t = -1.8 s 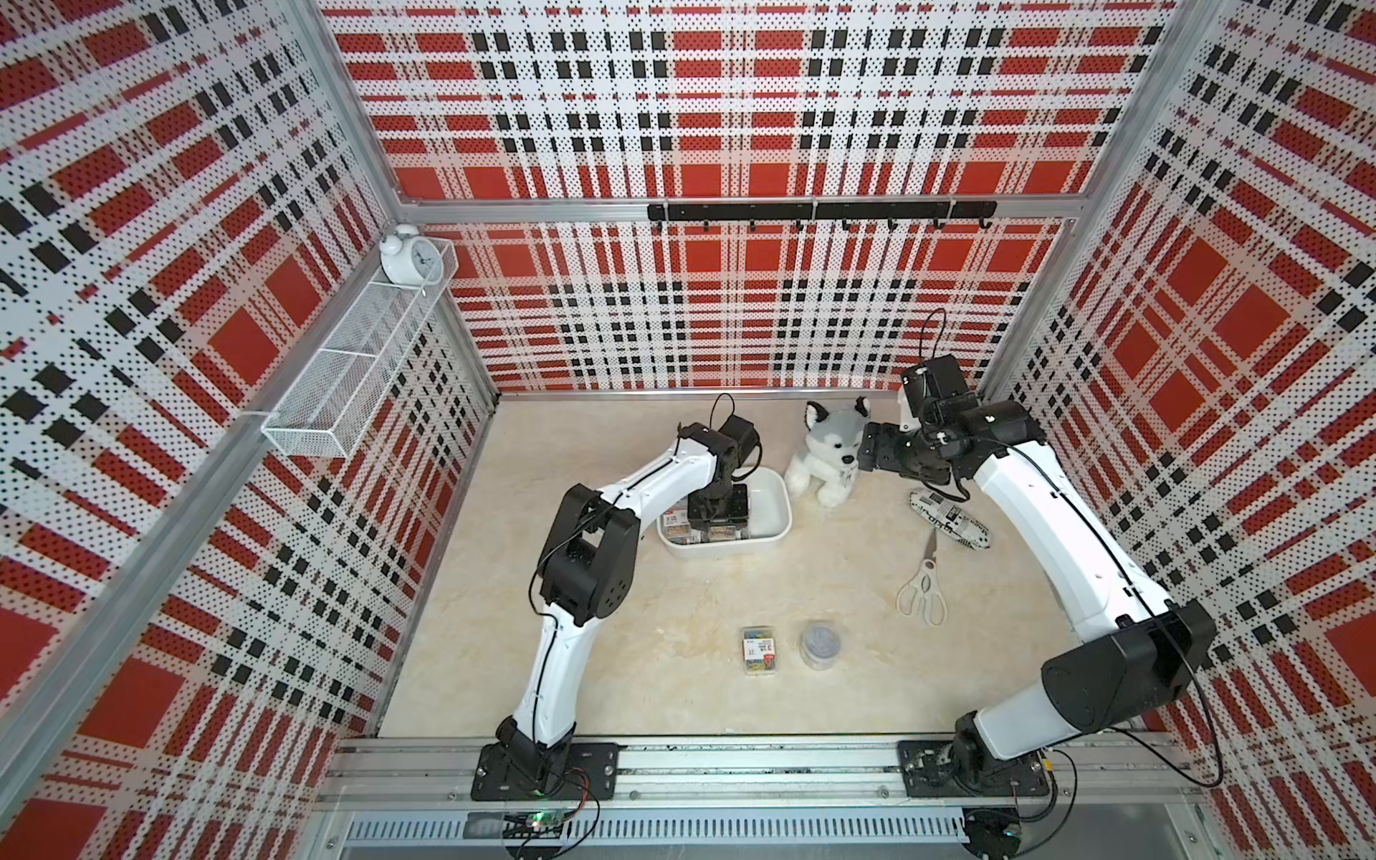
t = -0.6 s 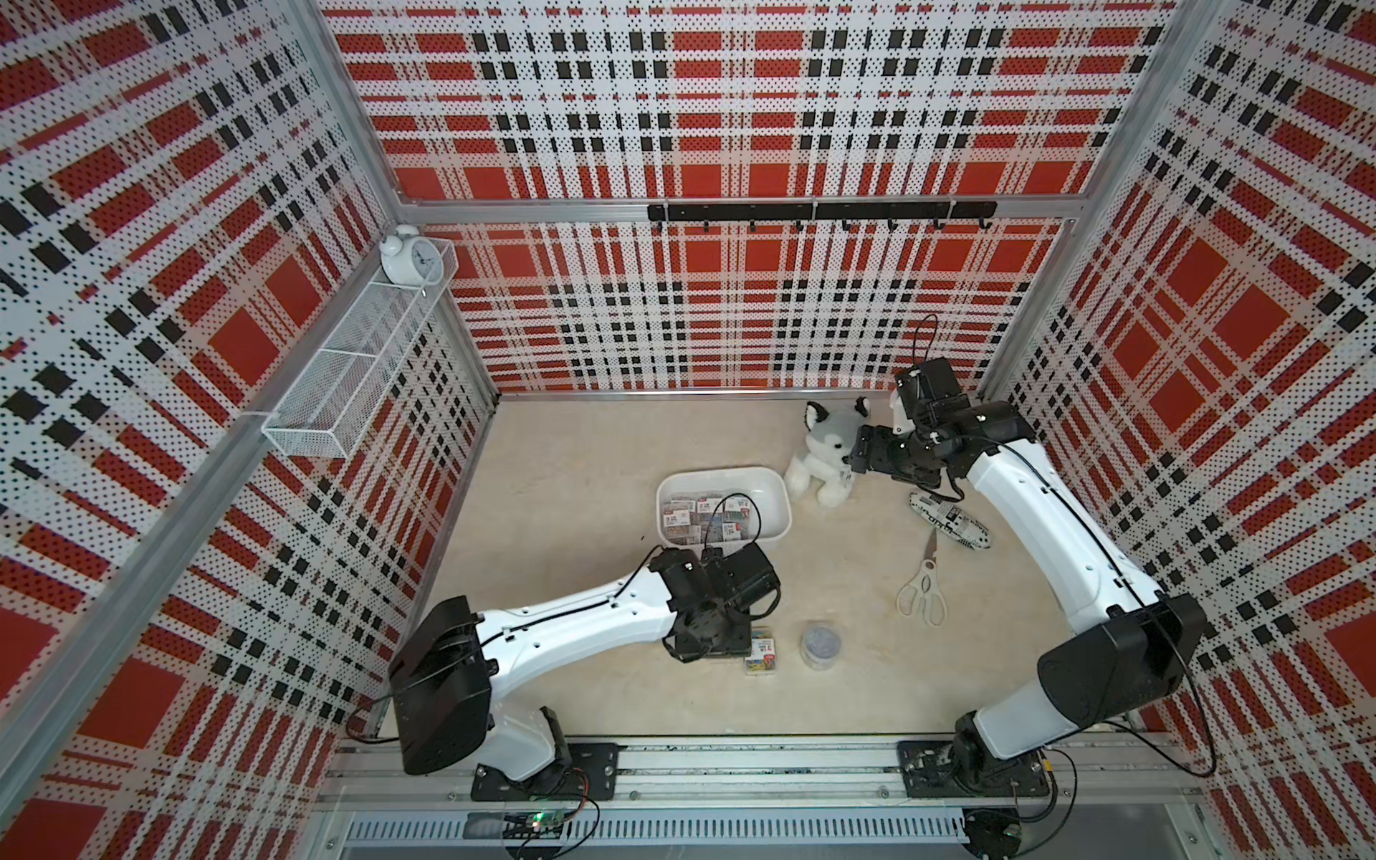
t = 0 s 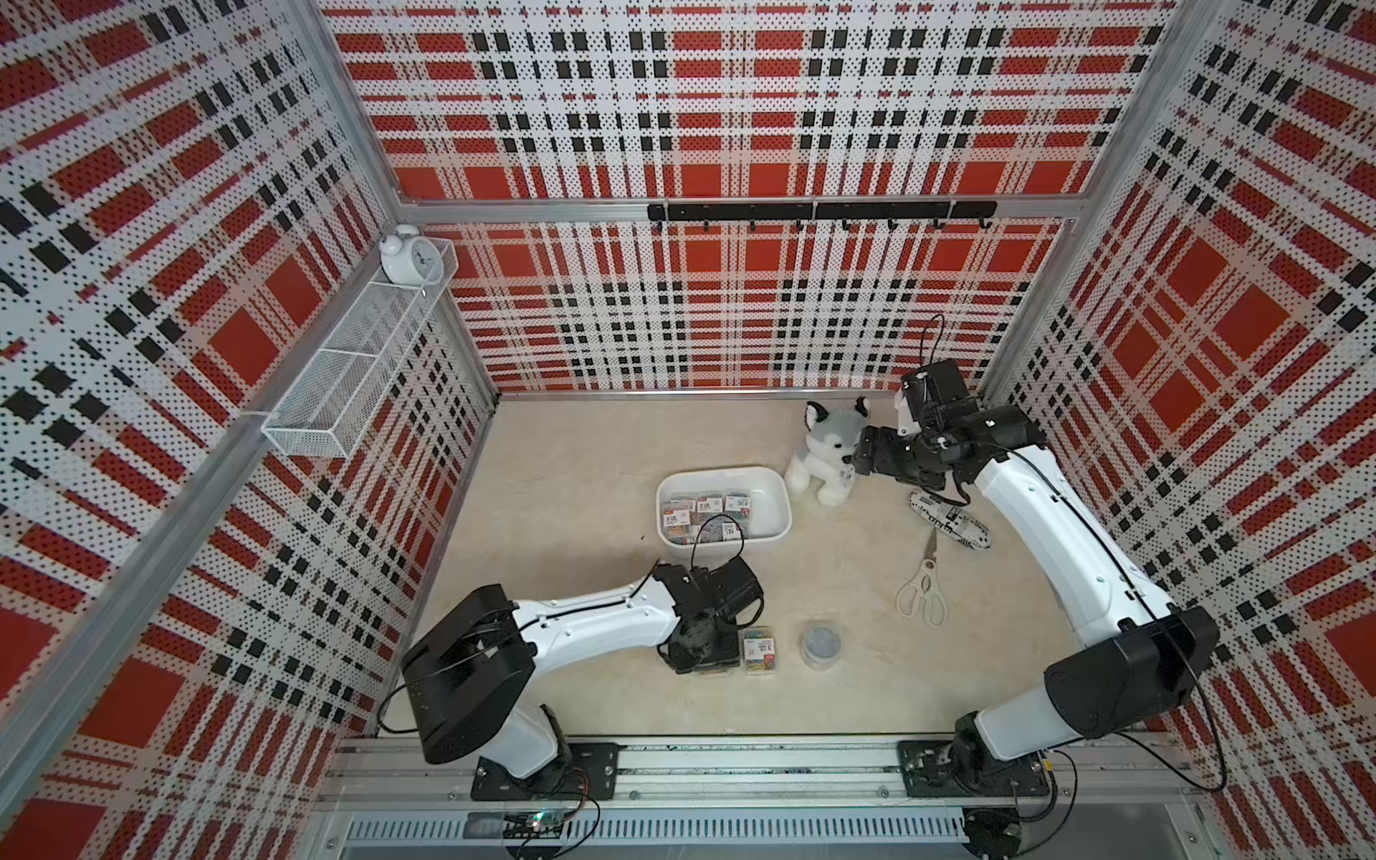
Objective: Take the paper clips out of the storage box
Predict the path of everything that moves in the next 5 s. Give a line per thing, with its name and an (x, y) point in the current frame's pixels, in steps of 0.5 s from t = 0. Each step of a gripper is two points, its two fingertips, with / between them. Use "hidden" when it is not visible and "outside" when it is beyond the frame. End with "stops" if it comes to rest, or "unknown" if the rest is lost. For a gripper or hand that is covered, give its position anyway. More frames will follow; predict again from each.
robot's left gripper: (700, 663)/(730, 658) (697, 666)/(727, 664) (697, 661)/(727, 659) (696, 662)/(730, 660) (692, 661)/(731, 659) (693, 656)/(730, 654) (689, 655)/(731, 653) (678, 577)/(722, 573) (627, 474)/(665, 461) (657, 491)/(696, 483) (667, 518)/(707, 515)

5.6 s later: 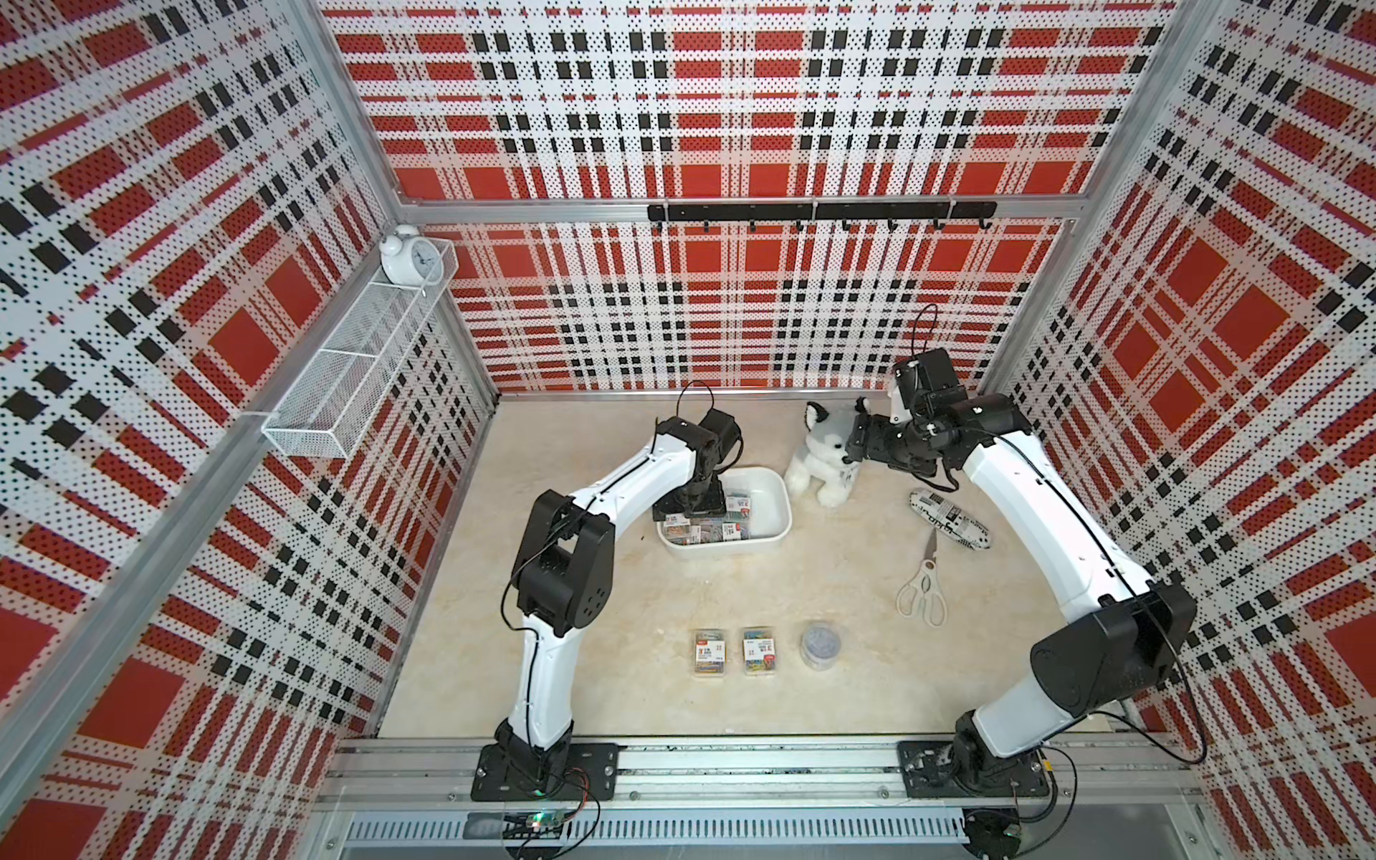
clear paper clip box: (677, 520) (677, 520) (682, 521) (692, 522) (695, 522) (697, 522) (699, 517) (704, 505) (685, 528) (664, 601) (660, 652)
robot's left gripper: (665, 516)/(706, 513) (664, 520)/(704, 516) (679, 523)/(719, 520) (676, 518)/(715, 515) (679, 515)/(710, 513) (681, 519)/(710, 517) (686, 510)/(712, 509) (694, 495)/(722, 494) (671, 517)/(702, 516) (645, 602)/(677, 599) (645, 653)/(676, 651)

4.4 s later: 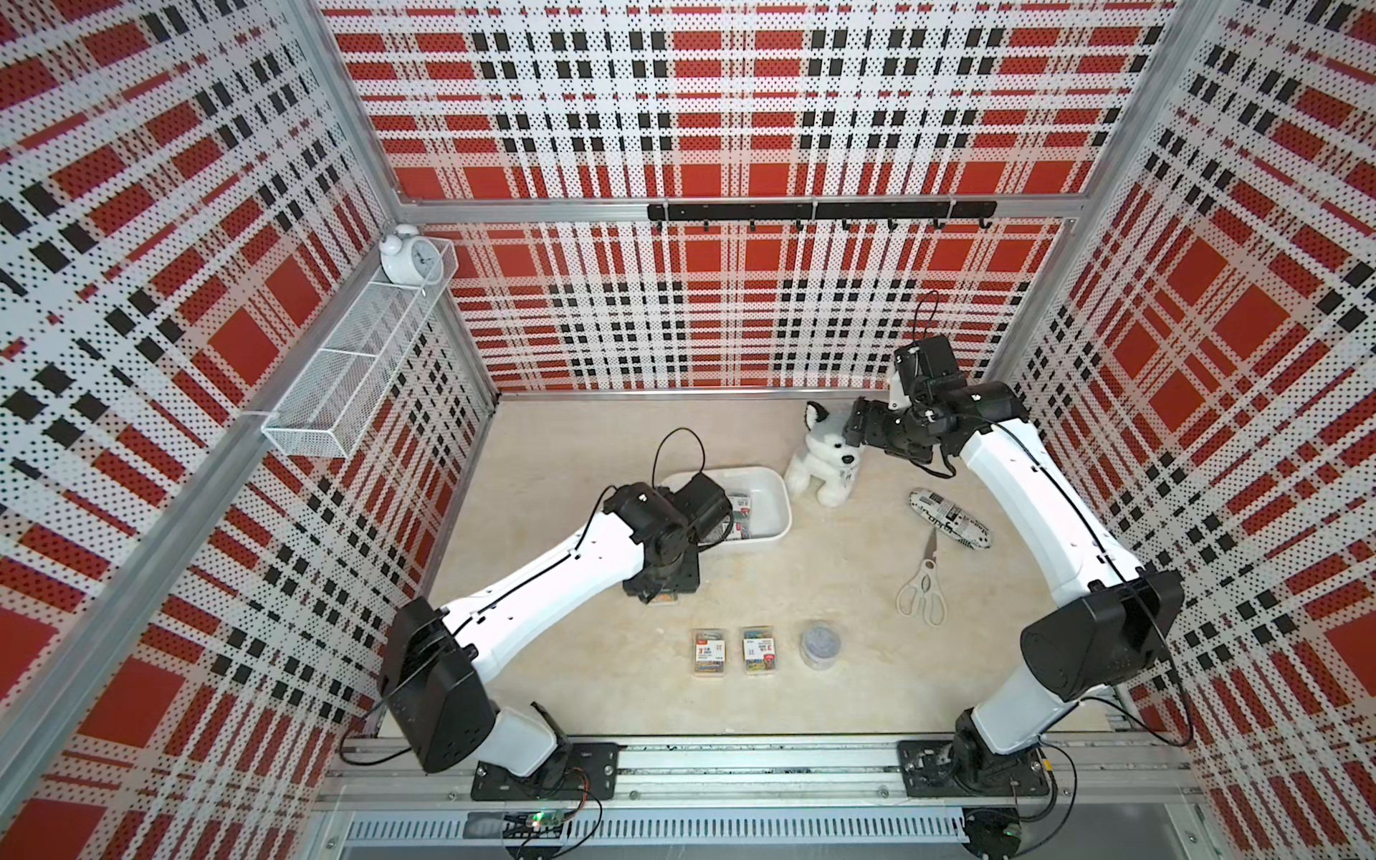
clear paper clip box: (664, 587) (661, 648) stops
robot's left gripper: (647, 583)/(679, 580) (647, 649)/(679, 646) (645, 657)/(675, 656) (645, 654)/(676, 654) (647, 654)/(676, 655) (647, 655)/(679, 656) (646, 654)/(682, 656) (644, 653)/(681, 654) (645, 653)/(679, 653) (642, 653)/(682, 654) (638, 618)/(683, 616)

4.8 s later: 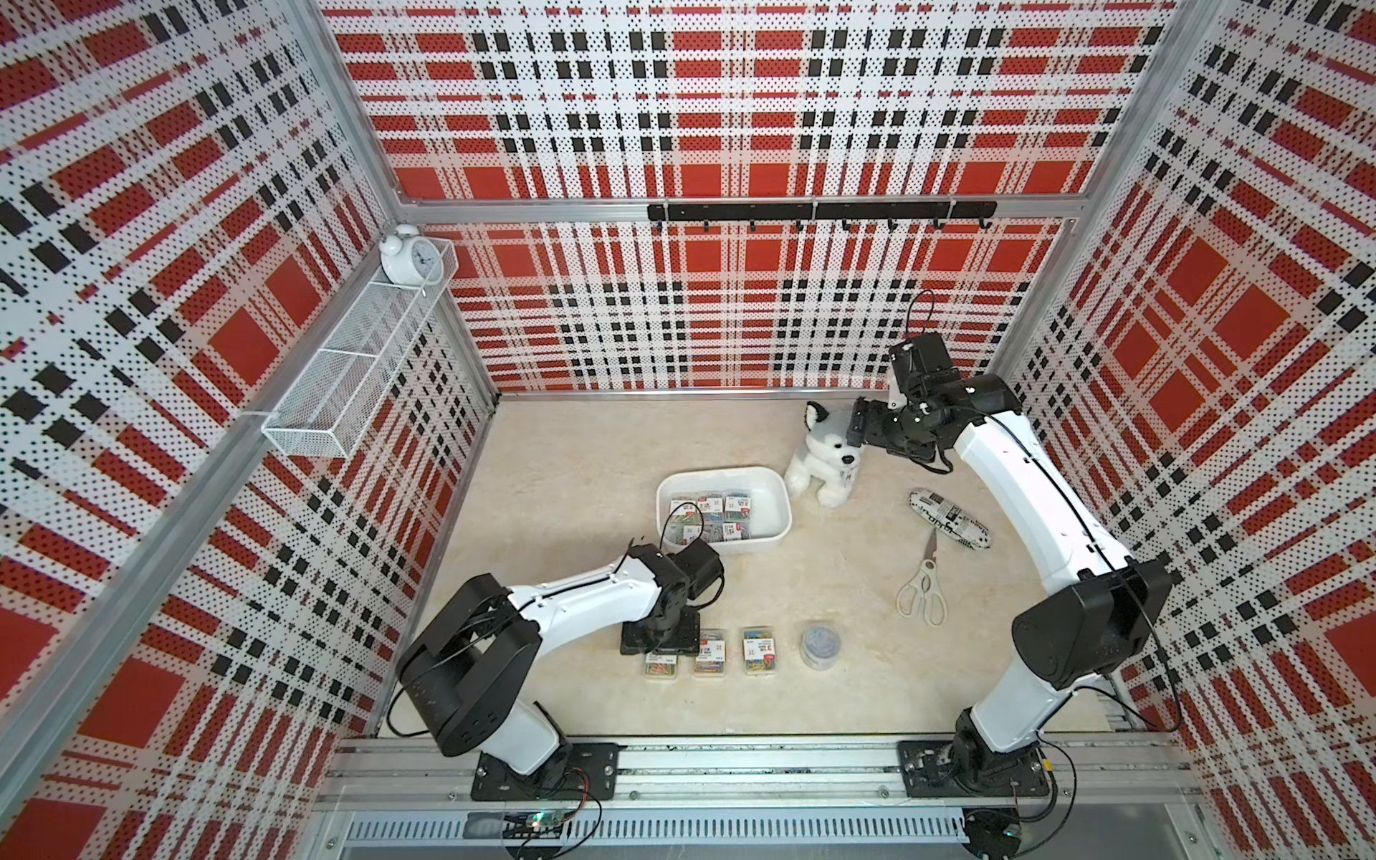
robot's left gripper: (640, 648)/(684, 648) (612, 547)/(656, 536) (586, 487)/(623, 470) (575, 488)/(611, 471) (581, 500)/(616, 484) (594, 512)/(628, 498) stops
robot's right gripper: (850, 433)/(897, 445) (850, 431)/(897, 443) (822, 437)/(870, 447) (742, 479)/(787, 474) (727, 493)/(770, 492) (725, 506)/(764, 508) (728, 505)/(764, 508) (727, 495)/(760, 500) (725, 497)/(759, 502) (728, 507)/(763, 512) (731, 508)/(767, 512)

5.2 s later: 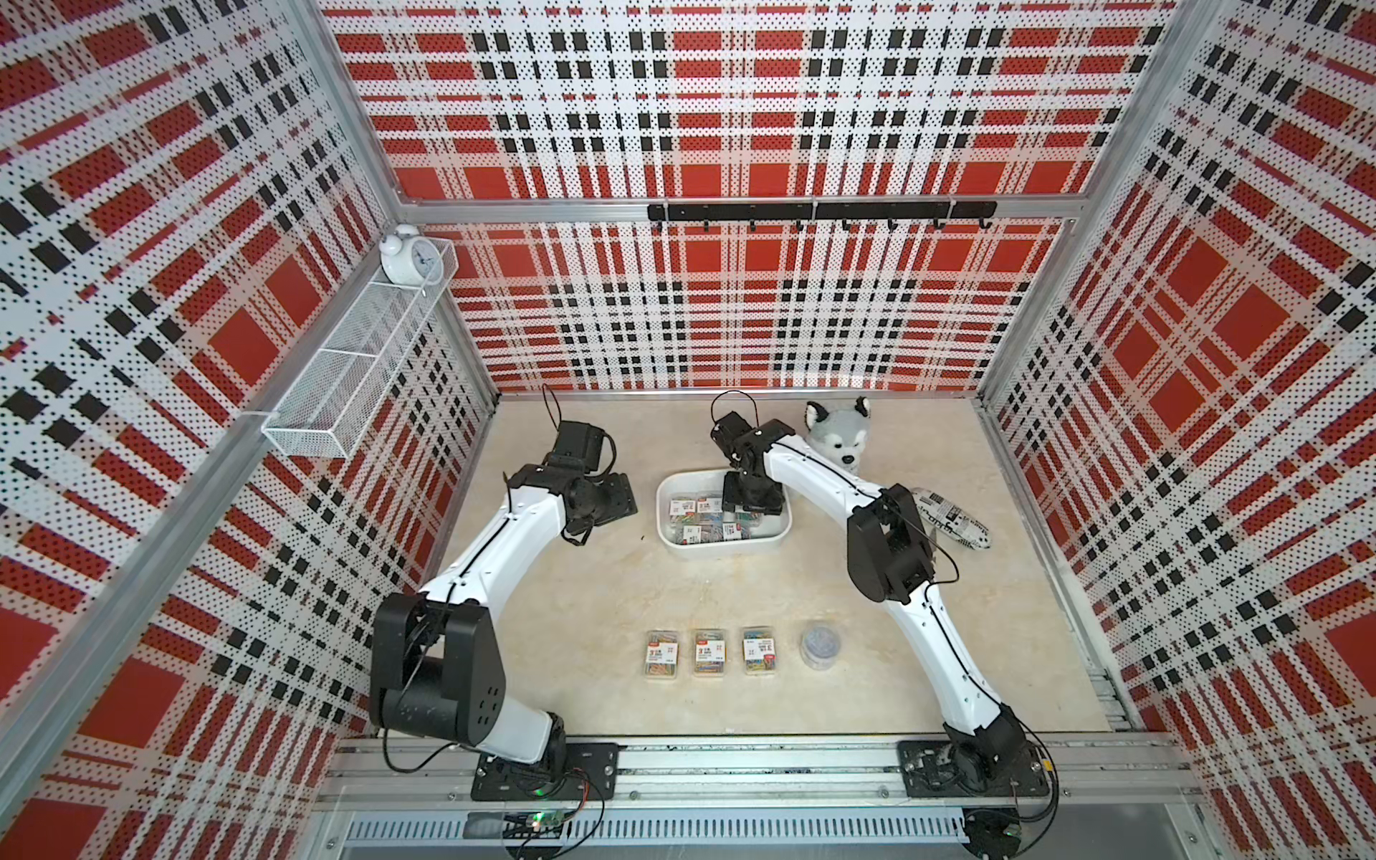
clear paper clip box: (748, 510) (750, 508) (752, 487) (765, 527) (776, 578) (767, 600) (754, 597) stops
robot's right gripper: (732, 509)/(764, 512) (737, 509)/(762, 512) (737, 480)/(763, 484) (741, 493)/(772, 497) (759, 585)/(792, 586) (747, 593)/(779, 594) stops

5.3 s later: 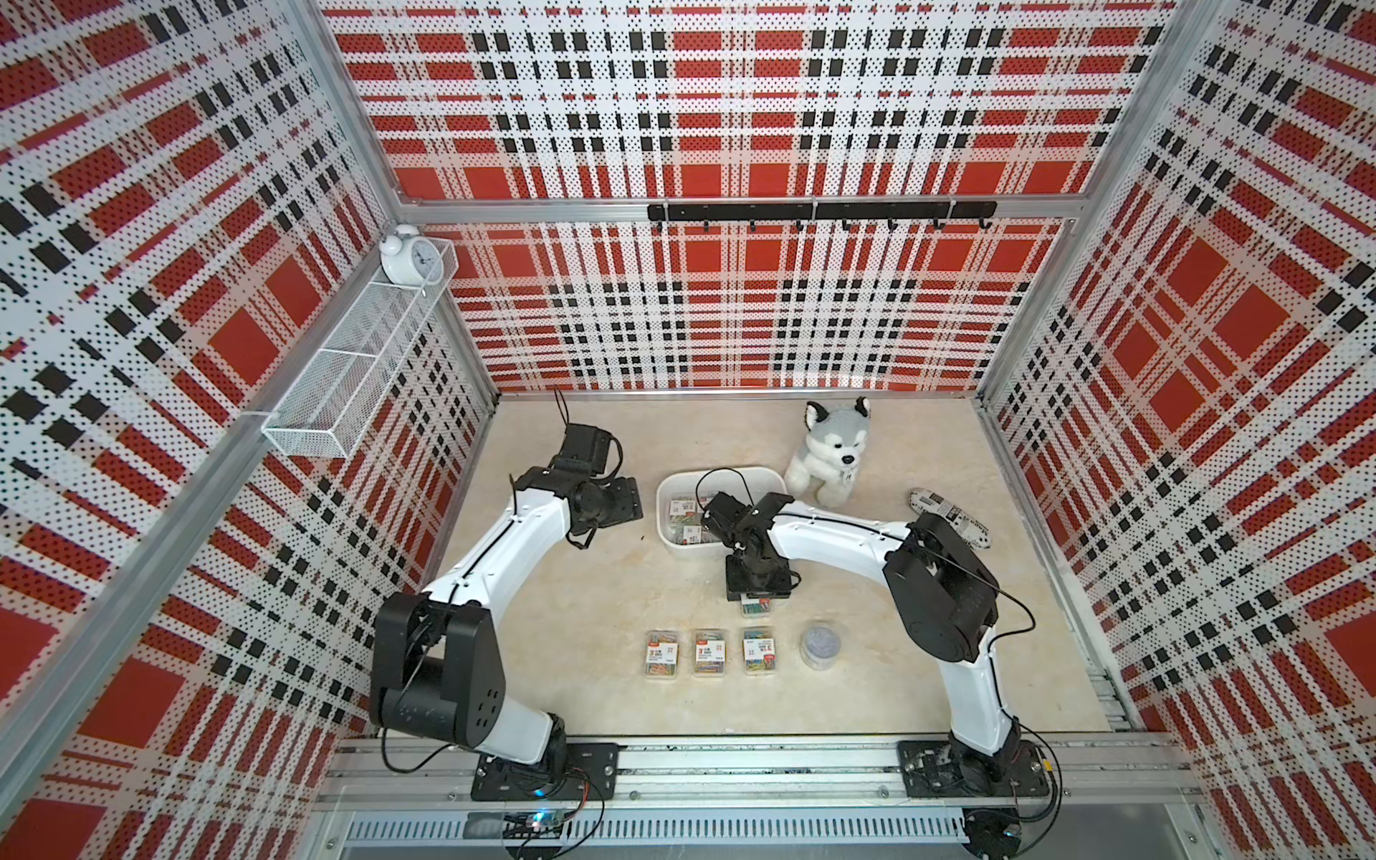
robot's left gripper: (598, 516)/(637, 505) (598, 516)/(637, 505) (598, 516)/(637, 505) (598, 516)/(637, 505) (598, 516)/(637, 505) (607, 494)/(645, 481) (703, 488)/(741, 481) (722, 493)/(761, 490) (715, 502)/(747, 505) (696, 515)/(732, 513) (695, 513)/(731, 508)
robot's right gripper: (739, 596)/(770, 595) (739, 593)/(770, 592) (737, 592)/(772, 592) (734, 591)/(776, 590) (737, 580)/(781, 577) (735, 530)/(781, 527) (815, 459)/(860, 467) (878, 458)/(922, 472) stops

